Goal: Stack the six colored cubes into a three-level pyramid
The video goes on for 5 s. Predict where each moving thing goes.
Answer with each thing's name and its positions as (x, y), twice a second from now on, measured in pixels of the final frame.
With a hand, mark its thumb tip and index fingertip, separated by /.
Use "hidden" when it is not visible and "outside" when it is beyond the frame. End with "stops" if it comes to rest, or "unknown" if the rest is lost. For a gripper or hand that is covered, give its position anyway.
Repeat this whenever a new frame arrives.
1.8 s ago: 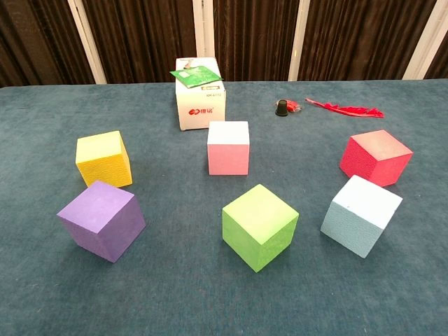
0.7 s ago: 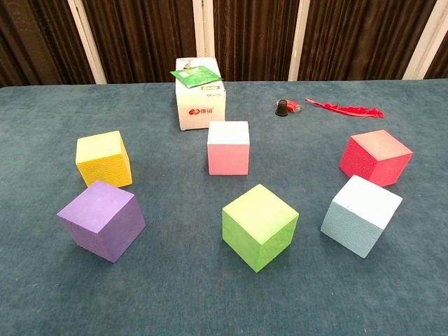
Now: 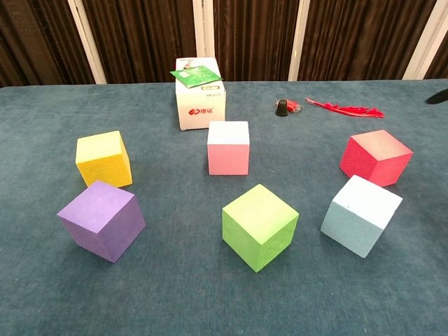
red cube: (375, 158) (375, 158) (375, 158) (375, 158) (375, 158) (373, 155) (362, 141) (319, 144) (289, 143) (280, 144) (272, 145)
right robot hand: (447, 160)/(428, 102) (399, 169)/(357, 111) (384, 169)/(344, 126) (388, 164)/(355, 134) (383, 165)/(353, 138) (375, 162)/(352, 133) (358, 145)/(344, 116) (309, 146)/(302, 119) (279, 145)/(276, 118) (270, 146)/(267, 119) (261, 147)/(259, 120)

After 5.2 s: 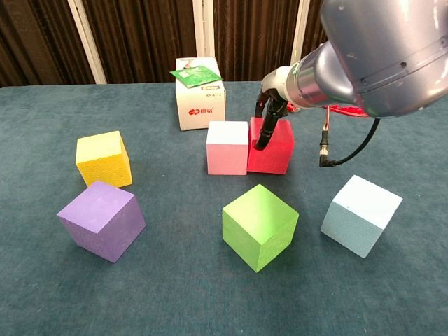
right robot hand: (258, 148)/(257, 120) (255, 148)/(254, 120) (255, 150)/(254, 123) (253, 152)/(253, 124) (254, 153)/(253, 124) (259, 156)/(255, 123) (257, 156)/(250, 114) (293, 128)/(277, 77) outside outside outside

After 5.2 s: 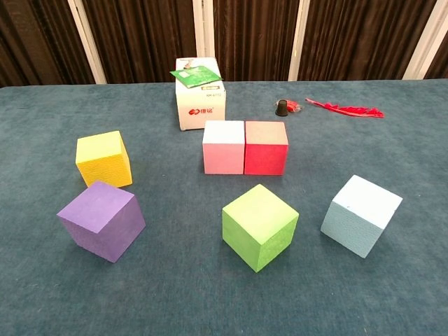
yellow cube: (104, 160) (104, 160) (104, 160) (104, 160) (104, 160) (104, 160) (104, 159) (99, 153) (109, 128) (124, 115) (138, 121)
left robot hand: outside (52, 149)/(67, 97) (84, 163)/(97, 114) (86, 169)/(98, 124) (89, 170)/(99, 129) (91, 170)/(101, 132) (93, 169)/(103, 135) (87, 160)/(96, 127) (94, 131)/(112, 102) (108, 118)/(129, 89) (122, 126)/(143, 96)

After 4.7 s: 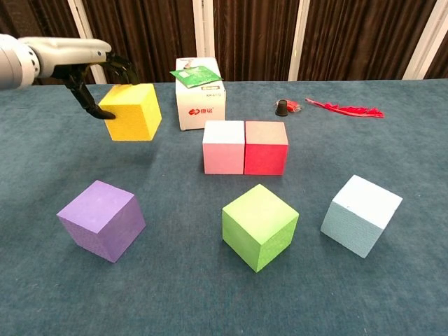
yellow cube: (131, 112) (142, 128) (158, 139) (170, 139) (175, 144) (178, 145) (181, 146) (182, 146) (184, 146) stops
left robot hand: (114, 116)/(136, 86) (127, 133)/(147, 103) (143, 145)/(162, 114) (157, 146)/(174, 115) (163, 150)/(179, 119) (167, 152)/(182, 120) (170, 153)/(186, 120) (171, 154)/(187, 122) (174, 154)/(190, 122) (177, 152)/(193, 119) (175, 154)/(193, 118)

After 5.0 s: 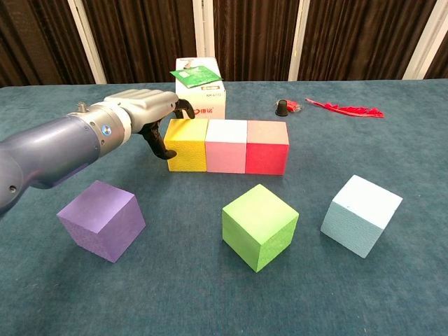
left robot hand: (175, 154)/(193, 118) (175, 144)/(195, 97) (145, 146)/(165, 107) (133, 155)/(153, 122) (149, 172)/(170, 135) (152, 171)/(174, 136) (114, 128)/(130, 87) outside outside outside outside
right robot hand: outside outside outside outside outside outside outside outside (447, 178)/(424, 111) (440, 207)/(374, 138) (414, 218)/(346, 154)

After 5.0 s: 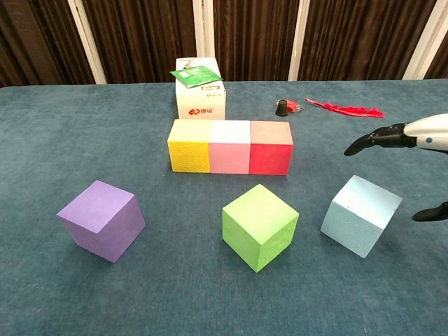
light blue cube: (361, 216) (361, 216) (360, 216) (358, 216) (359, 212) (384, 164) (379, 103) (304, 85) (265, 89) (256, 97) (248, 105)
right robot hand: (414, 218)/(346, 154) (401, 221)/(339, 168) (390, 223)/(333, 180) (383, 224)/(334, 188) (384, 220)/(339, 186) (409, 171)/(368, 134) (395, 107)/(373, 71) (307, 88)/(303, 57) (263, 92)/(267, 63) (255, 100)/(259, 70) (247, 108)/(253, 79)

